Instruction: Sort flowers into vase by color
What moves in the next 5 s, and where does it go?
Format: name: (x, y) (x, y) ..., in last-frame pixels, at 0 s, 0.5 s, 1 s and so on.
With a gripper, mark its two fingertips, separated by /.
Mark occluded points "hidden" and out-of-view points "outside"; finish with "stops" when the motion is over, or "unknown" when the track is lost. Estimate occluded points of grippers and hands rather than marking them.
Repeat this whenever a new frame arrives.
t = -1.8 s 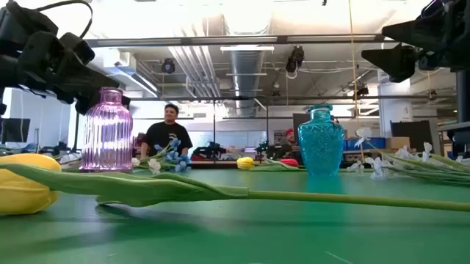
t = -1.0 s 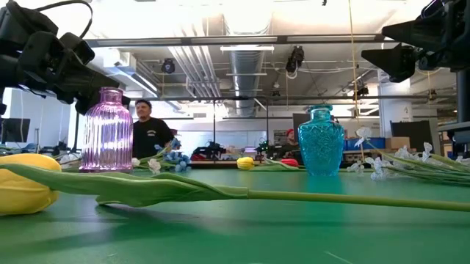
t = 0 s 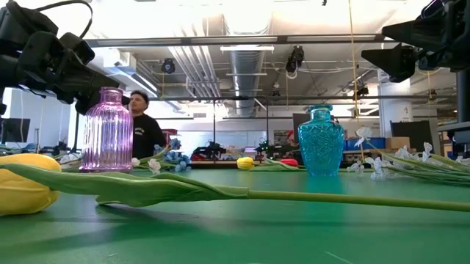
robot's left gripper: (129, 102)/(118, 89) (129, 102)/(118, 89) (136, 73)/(134, 51) (137, 74)/(137, 53) (141, 82)/(141, 59) (151, 79)/(159, 66) (152, 80)/(161, 73) (151, 82)/(159, 75) (150, 83)/(159, 77) (152, 87)/(160, 81) (155, 93)/(164, 88)
robot's right gripper: (381, 44)/(361, 63) (381, 45)/(361, 62) (380, 48)/(361, 57) (380, 24)/(361, 59) (373, 24)/(360, 59) (358, 60)/(368, 87) (385, 90)/(417, 114) (437, 136)/outside (431, 183)/outside (427, 190)/(454, 189) (425, 181)/(434, 181)

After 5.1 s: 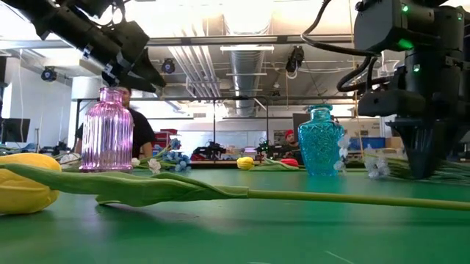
white flower bunch: (411, 166) (408, 160) (391, 92) (375, 25) (291, 2) (311, 4) (333, 9) (329, 19) (323, 35) (321, 47) (319, 59)
robot's left gripper: (155, 90)/(165, 85) (158, 84)/(168, 76) (165, 72)/(174, 62) (168, 73)/(173, 57) (167, 71)/(173, 55) stops
robot's right gripper: (421, 180)/(427, 180) (421, 173)/(423, 173) (417, 113)/(418, 115) (369, 14)/(368, 17) outside outside outside (322, 11)/(323, 12) (314, 18)/(319, 21) (310, 27)/(321, 34) (308, 28)/(324, 39)

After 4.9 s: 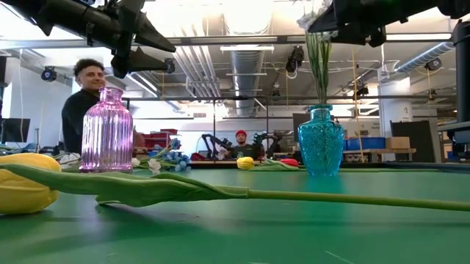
white flower bunch: (319, 57) (315, 64) (311, 71) (308, 76) stops
robot's left gripper: (168, 68)/(175, 52) (168, 68)/(175, 52) (163, 79)/(171, 62) (124, 88)/(136, 82) (139, 111)/(147, 111) (143, 141)/(149, 141) (141, 156)/(146, 158) (142, 159)/(146, 161) (141, 160)/(146, 163) (130, 158)/(137, 161) (129, 158)/(136, 161)
robot's right gripper: (308, 30)/(323, 39) (313, 42)/(329, 56) (323, 58)/(336, 77) (328, 65)/(341, 82) (329, 69)/(341, 84) (330, 73)/(343, 85) (323, 76)/(338, 85) stops

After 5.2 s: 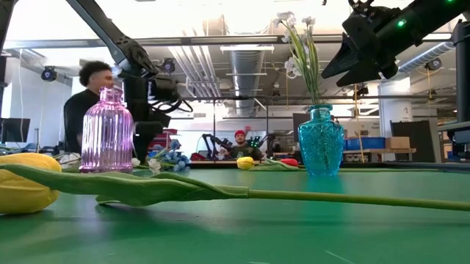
blue flower bunch: (155, 161) (156, 161) (159, 145) (152, 102) (142, 53) (132, 4) (132, 13) (131, 22) (131, 31) (131, 37) (131, 43)
robot's left gripper: (133, 160)/(140, 163) (137, 169)/(141, 171) (145, 156)/(145, 156) (183, 43)/(183, 43) outside outside (144, 12)/(144, 12) (138, 28)/(138, 28) (139, 31)/(140, 28) (138, 36)/(140, 27) (135, 41)/(136, 25)
robot's right gripper: (322, 77)/(337, 85) (323, 78)/(336, 86) (323, 78)/(335, 86) (335, 83)/(345, 92) (342, 91)/(351, 99) (345, 96)/(354, 103) (346, 101)/(355, 107) stops

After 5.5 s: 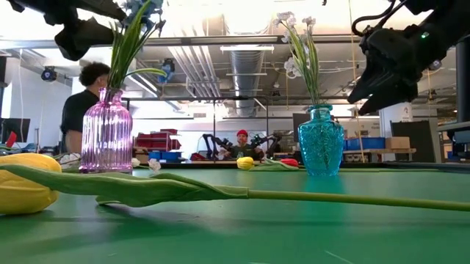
red tulip: hidden hidden hidden hidden hidden hidden hidden (443, 133) (374, 49) (286, 11) (235, 16)
robot's left gripper: (128, 41)/(128, 22) (118, 45)/(120, 26) (120, 44)/(124, 29) (120, 32)/(125, 18) (122, 24)/(126, 10) (124, 27)/(128, 14) (125, 28)/(129, 15) (126, 25)/(131, 11) outside outside outside
robot's right gripper: (350, 101)/(360, 114) (407, 100)/(420, 129) (460, 87)/outside outside outside outside outside outside (329, 28)/(329, 29) outside outside

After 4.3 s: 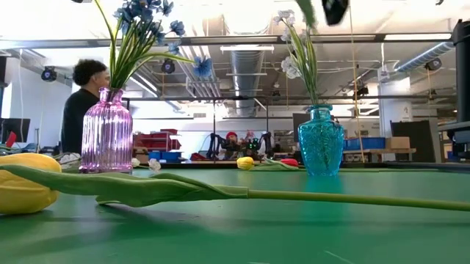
red tulip: (306, 9) (255, 14) (225, 34) (199, 17) (163, 13) (149, 15) (140, 16) (136, 19) (132, 22) (130, 27) (129, 33)
robot's left gripper: outside outside outside (133, 0)/outside (118, 16)/(120, 5) (113, 15)/(112, 3) stops

